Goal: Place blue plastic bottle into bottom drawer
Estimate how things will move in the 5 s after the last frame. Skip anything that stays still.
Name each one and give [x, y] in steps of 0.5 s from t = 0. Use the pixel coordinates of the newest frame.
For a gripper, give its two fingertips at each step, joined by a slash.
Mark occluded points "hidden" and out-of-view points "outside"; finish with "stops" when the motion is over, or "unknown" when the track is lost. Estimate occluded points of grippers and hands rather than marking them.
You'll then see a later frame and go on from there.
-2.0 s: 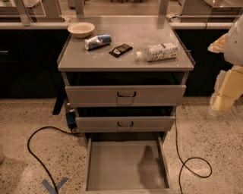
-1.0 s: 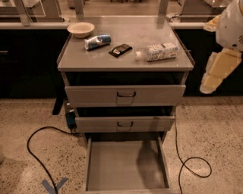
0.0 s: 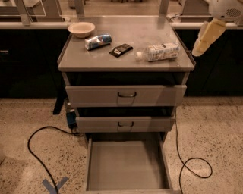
clear plastic bottle: [158, 52] [158, 52] [158, 52] [158, 52] [158, 52] [158, 52] [158, 52] [157, 52] [156, 53] [155, 41] [154, 23]
robot gripper with yellow fingers: [195, 54]/[194, 0] [181, 53]/[177, 7] [172, 53]/[168, 13] [167, 56]/[165, 16] [159, 59]/[158, 21] [158, 65]/[158, 29] [157, 69]/[159, 36] [155, 65]/[157, 40] [154, 61]/[155, 45] [152, 49]/[154, 32] [150, 33]/[151, 13]

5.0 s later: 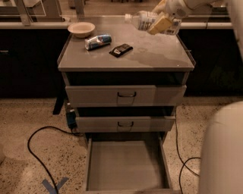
clear plastic bottle: [154, 23] [160, 13] [156, 18] [152, 23] [143, 32] [142, 64] [142, 75] [136, 96] [130, 122] [124, 157] [121, 171]
robot gripper with yellow fingers: [150, 33]/[151, 13] [154, 25]/[155, 2] [150, 30]/[152, 5] [146, 35]/[148, 10] [137, 45]/[141, 17] [136, 77]/[141, 50] [136, 88]/[142, 61] [129, 108]/[136, 82] [124, 135]/[133, 110] [117, 169]/[126, 147] [114, 183]/[123, 162]

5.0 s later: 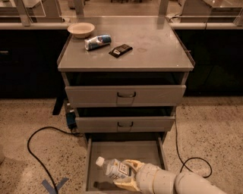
clear plastic bottle: [121, 171] [121, 169] [121, 158] [122, 147] [124, 147] [125, 154] [125, 157] [124, 162] [122, 167] [122, 170] [122, 171]
robot gripper with yellow fingers: [114, 183]/[123, 162] [114, 180]/[122, 160] [115, 167]/[123, 150] [117, 155]/[125, 140] [119, 153]/[126, 140] [120, 159]/[128, 148] [120, 161]/[128, 150] [119, 166]/[127, 155] [118, 171]/[125, 160] [118, 173]/[125, 163] [118, 174]/[126, 164]

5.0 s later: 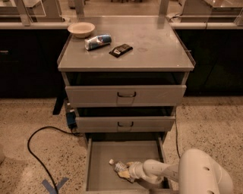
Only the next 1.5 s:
robot gripper with yellow fingers: [118, 174]/[126, 164] [118, 174]/[126, 164] [118, 177]/[131, 161] [117, 181]/[135, 158]

